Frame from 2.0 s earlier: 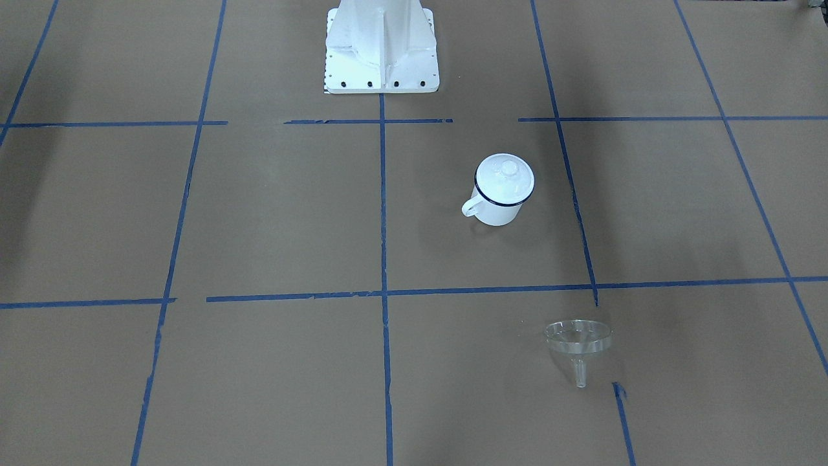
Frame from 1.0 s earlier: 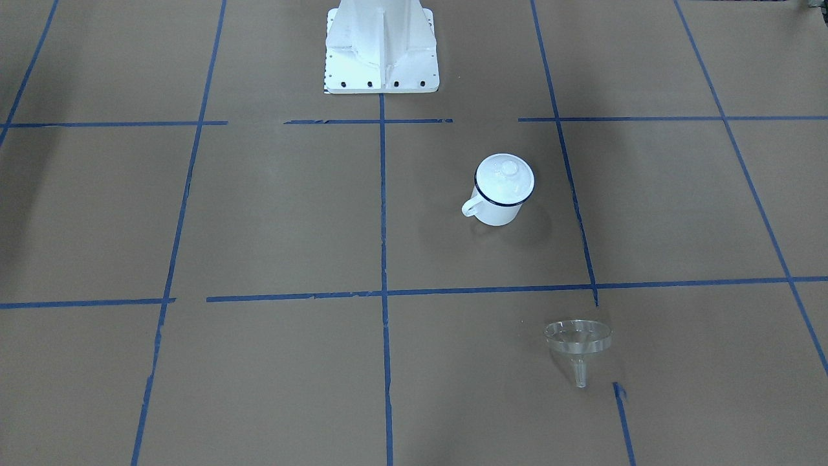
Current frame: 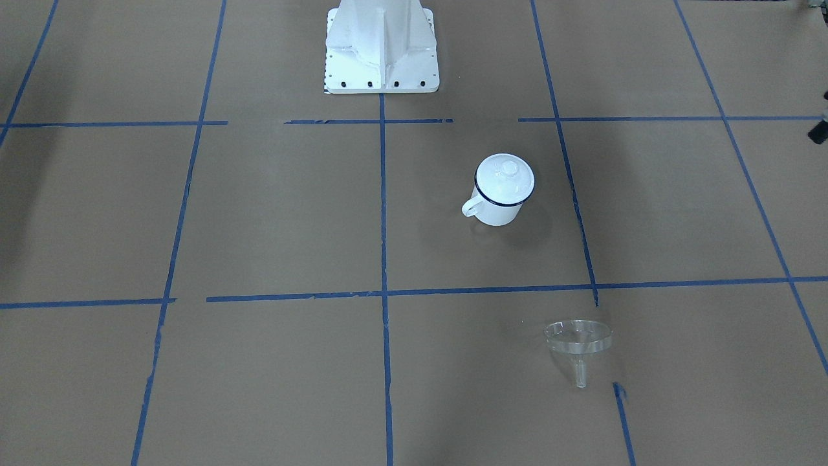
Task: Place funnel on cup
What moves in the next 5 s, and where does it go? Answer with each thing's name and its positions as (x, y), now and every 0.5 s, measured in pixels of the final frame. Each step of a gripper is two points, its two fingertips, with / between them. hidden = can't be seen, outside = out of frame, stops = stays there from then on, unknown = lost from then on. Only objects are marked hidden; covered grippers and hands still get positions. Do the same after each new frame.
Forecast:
white round lid: (505, 176) (505, 176) (505, 176) (505, 176) (505, 176) (505, 176) (505, 176) (504, 177) (506, 176) (529, 159) (553, 143)
robot's left gripper: outside/(810, 141) (685, 150)/(639, 140) (581, 157)/(534, 159) (549, 168)/(503, 176) (534, 163)/(489, 171) (530, 167)/(486, 174) (526, 169)/(488, 176) (518, 172)/(494, 176) (515, 169)/(499, 171) (542, 133)/(523, 134) (596, 96)/(577, 96)

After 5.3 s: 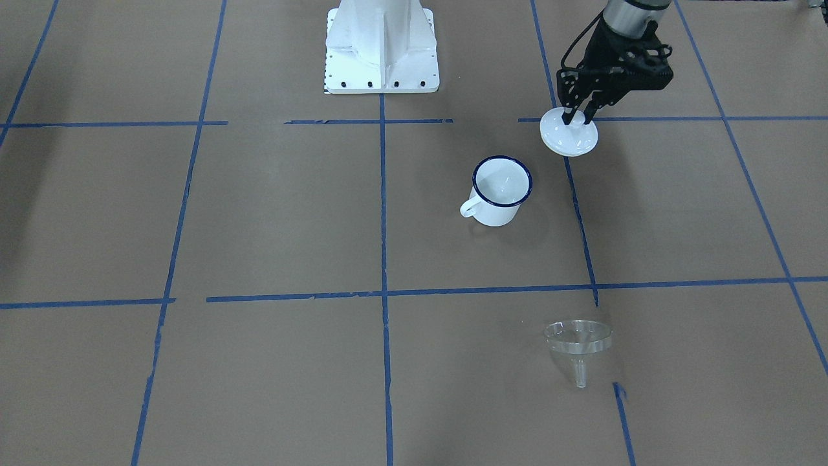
white round lid: (568, 132) (561, 144) (554, 156) stops
robot's left gripper: (581, 125)/(564, 125) (566, 152)/(551, 152) (563, 156)/(548, 157) (559, 156)/(544, 156) (569, 152)/(535, 152) (593, 166)/(555, 169) (574, 210)/(554, 226) (554, 283)/(549, 311) (578, 320)/(579, 349) (586, 337)/(588, 353) (589, 351)/(590, 354)

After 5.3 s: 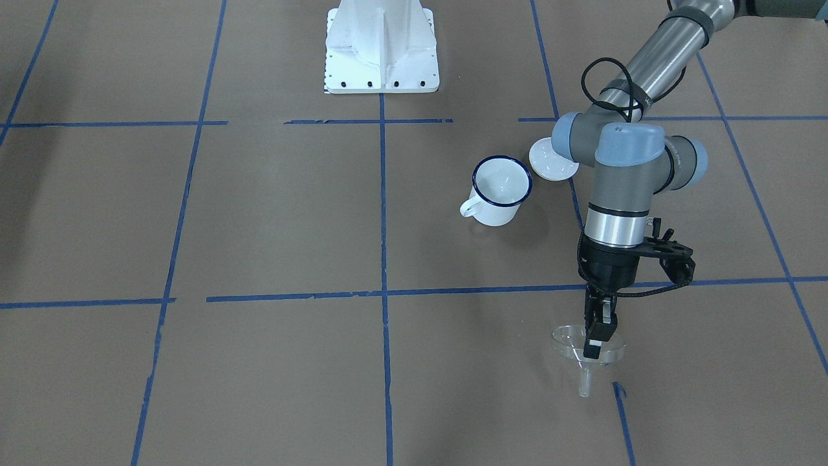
clear plastic funnel: (587, 353) (567, 276) (549, 195) (534, 130) (524, 146) (514, 162) (506, 176) (506, 180) (505, 185) (504, 183) (503, 178)
robot's left gripper: (592, 355)/(592, 356) (567, 303)/(567, 305) (544, 182)/(543, 183) (513, 122)/(511, 123) (502, 142)/(500, 143) (492, 172)/(490, 173) (482, 178)/(480, 179) (483, 181)/(482, 181) (482, 180)/(479, 181) (488, 171)/(459, 181) (541, 156)/(491, 158)

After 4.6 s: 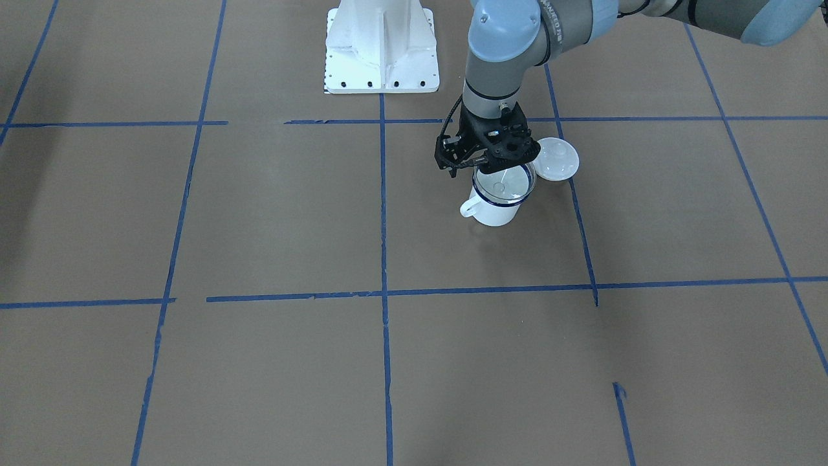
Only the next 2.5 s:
robot's left gripper: (493, 165)/(457, 176) (569, 161)/(517, 159) (761, 176)/(700, 164) outside outside outside

